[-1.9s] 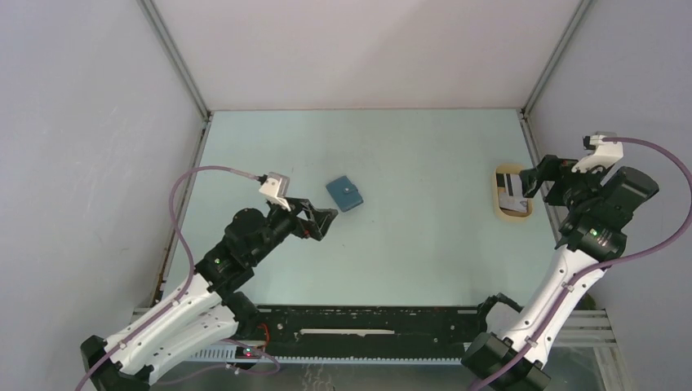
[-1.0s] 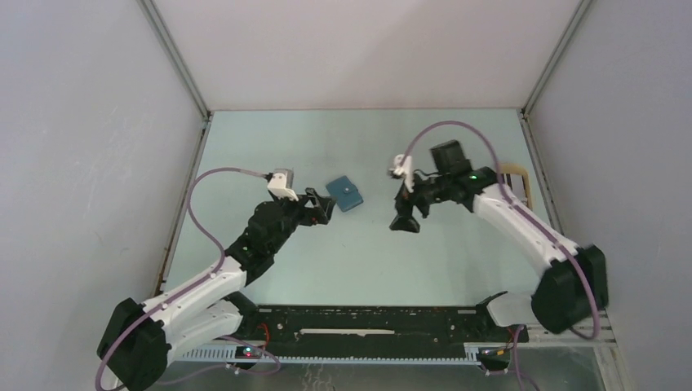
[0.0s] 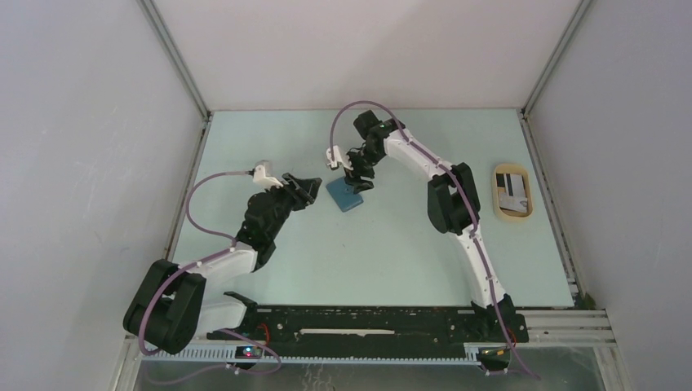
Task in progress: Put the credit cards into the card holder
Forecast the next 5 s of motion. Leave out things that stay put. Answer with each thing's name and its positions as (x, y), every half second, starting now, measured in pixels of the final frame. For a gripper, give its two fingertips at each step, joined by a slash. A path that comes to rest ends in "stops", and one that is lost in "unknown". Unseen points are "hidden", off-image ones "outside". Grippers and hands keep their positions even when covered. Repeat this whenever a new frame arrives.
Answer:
blue card holder: (345, 193) (345, 194) (346, 196) (347, 200) (359, 218) (375, 243) (377, 248) (379, 247) (380, 248) stops
robot's left gripper: (308, 182)/(319, 179) (308, 182)/(319, 179) (304, 188)/(314, 184) (301, 185)/(311, 182) (309, 189)/(318, 188) (338, 220)/(350, 222) (351, 234)/(364, 237) (362, 229)/(385, 238) (364, 236)/(389, 248) (366, 243)/(384, 251) (364, 250)/(380, 254)
robot's right gripper: (353, 193)/(348, 177) (352, 195)/(347, 181) (351, 195)/(348, 187) (351, 195)/(351, 194) (365, 217)/(365, 217) (385, 248)/(385, 248) (401, 270)/(396, 262) (410, 274)/(404, 263) (415, 262)/(411, 251) (414, 260)/(411, 249) (403, 250)/(404, 242)

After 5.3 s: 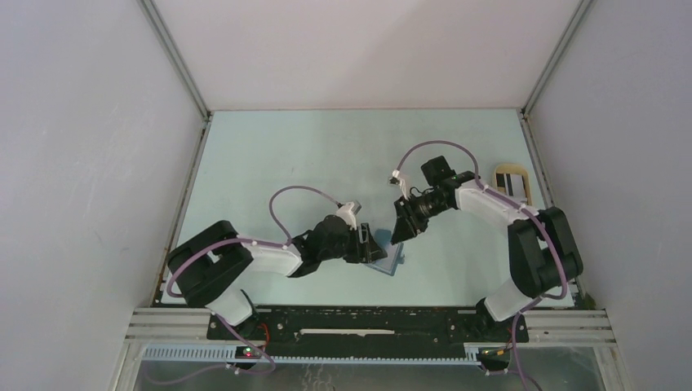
robot's right gripper: (392, 242)/(394, 239) (392, 240)/(395, 239) (395, 240)/(398, 239) (396, 235)/(400, 233) (394, 235)/(398, 233) (395, 238)/(399, 237) (396, 239)/(401, 238) (396, 241)/(403, 239) (396, 239)/(404, 237) (398, 233)/(404, 229) (397, 238)/(403, 235)

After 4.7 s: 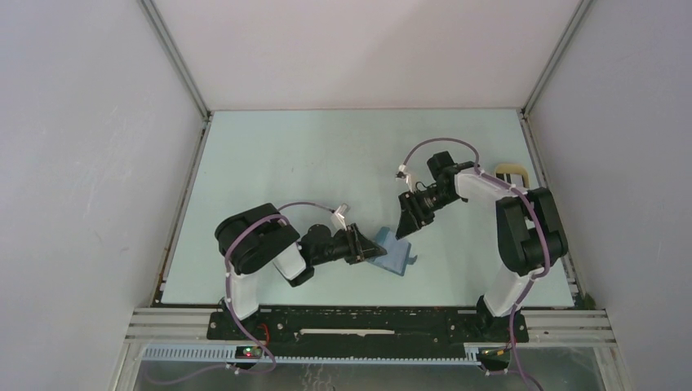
robot's right gripper: (397, 236)/(403, 233) (396, 238)/(402, 236) (395, 240)/(401, 239) (396, 241)/(402, 240) (398, 244)/(404, 245) (398, 239)/(404, 242) (397, 240)/(404, 244) (395, 239)/(402, 244) (391, 240)/(398, 245) (385, 238)/(392, 243) (377, 239)/(383, 246)

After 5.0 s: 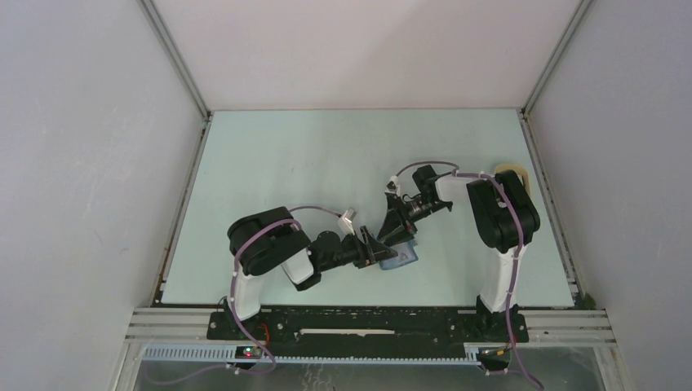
robot's left gripper: (388, 255)/(397, 252) (388, 256)/(394, 254) (388, 255)/(391, 254) (387, 255)/(390, 254) (387, 255)/(390, 254) (387, 253)/(396, 250) (373, 251)/(387, 246) (350, 247)/(371, 245) (342, 225)/(365, 232) (372, 169)/(393, 190) (395, 158)/(413, 183)
robot's right gripper: (378, 239)/(383, 245) (374, 240)/(379, 246) (375, 238)/(380, 243) (392, 230)/(392, 230) (393, 238)/(393, 238) (381, 246)/(381, 246) (382, 248)/(382, 248) (386, 246)/(386, 246) (398, 231)/(398, 231) (444, 179)/(465, 163) (489, 181)/(514, 180)

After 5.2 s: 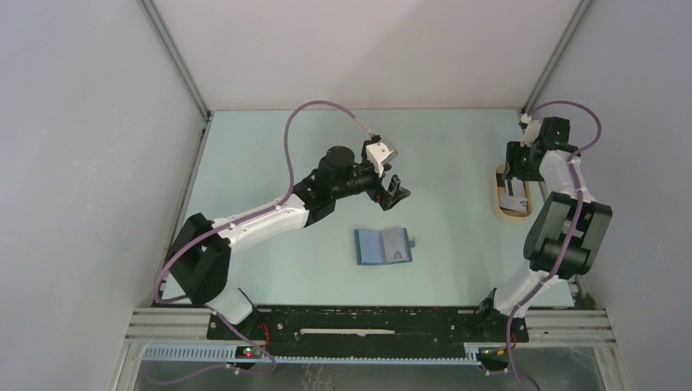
tan oval tray: (512, 193) (512, 193) (512, 193) (512, 193) (512, 193) (512, 193) (512, 193) (512, 193) (503, 193) (485, 194) (453, 200)
stack of credit cards: (512, 192) (512, 192) (512, 192) (512, 192) (512, 192) (512, 192) (512, 192) (512, 192) (504, 193) (486, 195) (453, 200)
robot's right gripper: (504, 178)/(520, 179) (505, 179)/(523, 181) (506, 187)/(525, 190) (506, 187)/(525, 190) (505, 188)/(525, 190) (505, 188)/(526, 189) (507, 187)/(526, 189) (508, 189)/(525, 190) (501, 190)/(515, 190) (470, 195)/(475, 193) (445, 198)/(453, 194)

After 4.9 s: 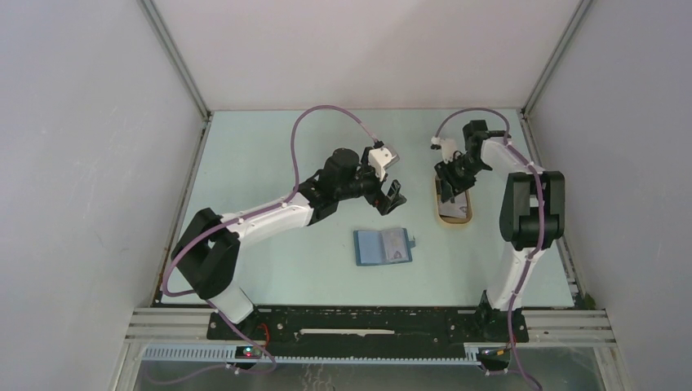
robot's right gripper: (444, 201)/(451, 197) (445, 189)/(462, 182) (446, 192)/(464, 187) (436, 195)/(452, 189) (436, 196)/(454, 187) (439, 196)/(458, 188) (439, 196)/(456, 191) (437, 196)/(451, 191) (437, 196)/(450, 192) (438, 195)/(450, 193) (434, 198)/(445, 198)

